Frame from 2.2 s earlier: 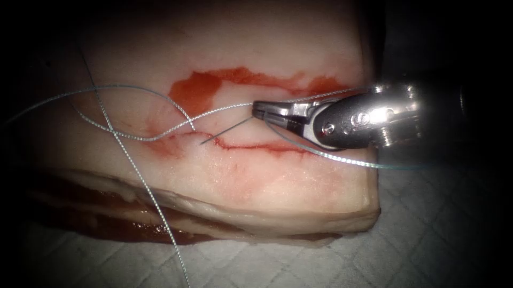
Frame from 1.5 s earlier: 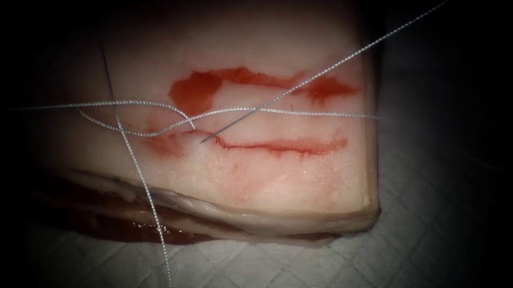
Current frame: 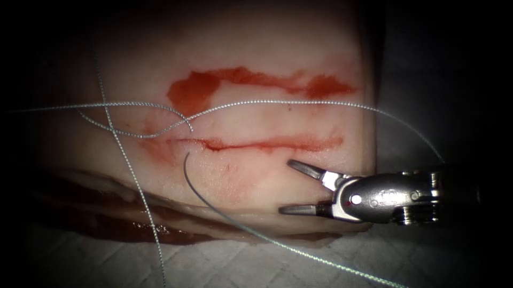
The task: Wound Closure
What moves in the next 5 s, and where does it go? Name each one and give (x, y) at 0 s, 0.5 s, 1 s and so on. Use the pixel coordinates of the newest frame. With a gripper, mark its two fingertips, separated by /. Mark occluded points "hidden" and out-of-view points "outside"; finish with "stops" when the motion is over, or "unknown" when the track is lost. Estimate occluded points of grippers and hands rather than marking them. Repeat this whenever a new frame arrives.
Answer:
braided suture thread: (200, 115) (200, 116) (200, 116) (209, 117) (250, 111) (269, 124) (257, 202) (243, 203) (231, 202) (216, 210) (209, 214)
right gripper: (288, 162)/(279, 210) (215, 145)/(207, 170) (183, 147)/(180, 163) (236, 113)/(234, 120) (385, 17)/(382, 22) outside (316, 80)/(294, 127) (233, 118)/(222, 146) (199, 140)/(195, 151) (194, 148)/(192, 156) (189, 149)/(186, 164)

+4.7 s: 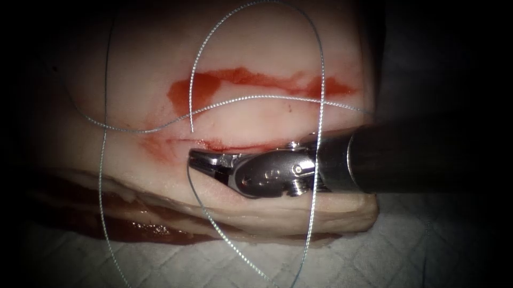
braided suture thread: (210, 216) (208, 212) (241, 157) (256, 106) (243, 108) (229, 110) (228, 109) (240, 104) (244, 102) (246, 103) (251, 104)
right gripper: (191, 151)/(188, 161) (188, 147)/(185, 166) (222, 126)/(221, 134) (394, 23)/(390, 29) (409, 27)/(401, 45) (424, 31)/(412, 62) (396, 69)/(381, 111) (352, 112)/(334, 161) (411, 67)/(396, 105) outside outside

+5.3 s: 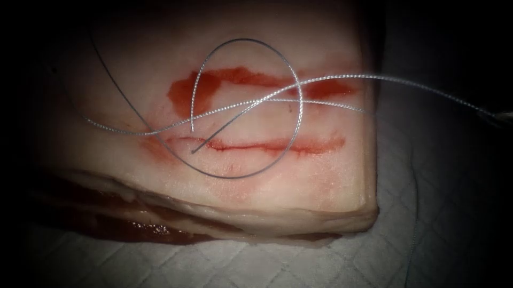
braided suture thread: (253, 104) (246, 115) (238, 127) (235, 133) (240, 129) (239, 131) (236, 133) (233, 136) (230, 140) (228, 144) (232, 128)
right gripper: (481, 110)/(479, 114) (417, 108)/(417, 128) (355, 105)/(360, 140) (336, 91)/(334, 135) (362, 80)/(343, 123) (316, 114)/(297, 155) (278, 132)/(264, 167) (241, 145)/(229, 176) (203, 149)/(193, 177) (165, 153)/(157, 178) (234, 102)/(229, 118)

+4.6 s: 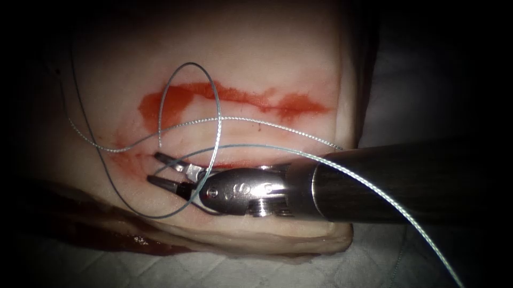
braided suture thread: (227, 146) (234, 122) (239, 113) (242, 115) (244, 116) (245, 128) (244, 153) (243, 173) (240, 167) (237, 160) (237, 160)
right gripper: (155, 154)/(147, 178) (263, 84)/(258, 96) outside outside outside outside outside (224, 63)/(206, 97) (200, 113)/(190, 144) (181, 152)/(175, 179) (166, 158)/(163, 180)

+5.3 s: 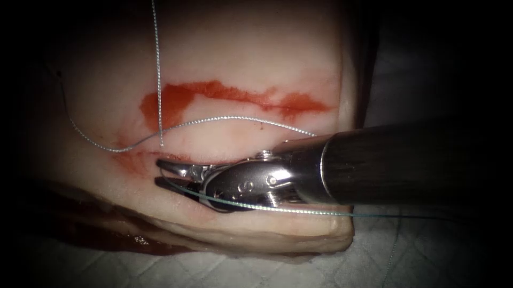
braided suture thread: (237, 160) (245, 160) (254, 128) (256, 123) (257, 129) (259, 146) (260, 163) (267, 159) (273, 152) stops
left gripper: outside outside outside outside outside outside outside outside outside (123, 84)/(90, 12) (214, 117)/(189, 41)
right gripper: (157, 162)/(155, 181) (191, 146)/(189, 155) (241, 118)/(240, 126) (253, 114)/(251, 121) (272, 106)/(269, 120) (306, 89)/(297, 119) (340, 72)/(326, 119) (362, 59)/(344, 106) (376, 49)/(355, 93) (378, 51)/(355, 92) (401, 48)/(378, 88)

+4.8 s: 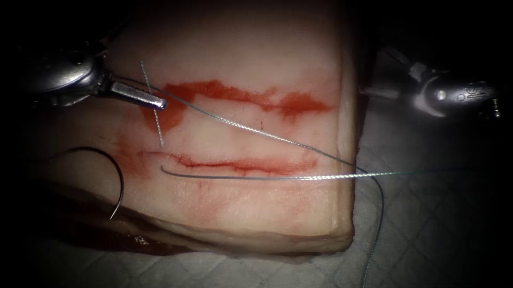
left gripper: (165, 105)/(135, 16) (288, 135)/(271, 78) (410, 164)/(407, 141) (479, 175)/(483, 172) (483, 180)/(488, 178) (483, 199)/(488, 197) (478, 195)/(484, 193) (468, 177)/(474, 175) (470, 188)/(475, 186) (475, 197)/(480, 194) (457, 182)/(463, 180)
right gripper: (386, 50)/(362, 90) (425, 46)/(404, 87) (465, 42)/(446, 84) (489, 40)/(471, 83) stops

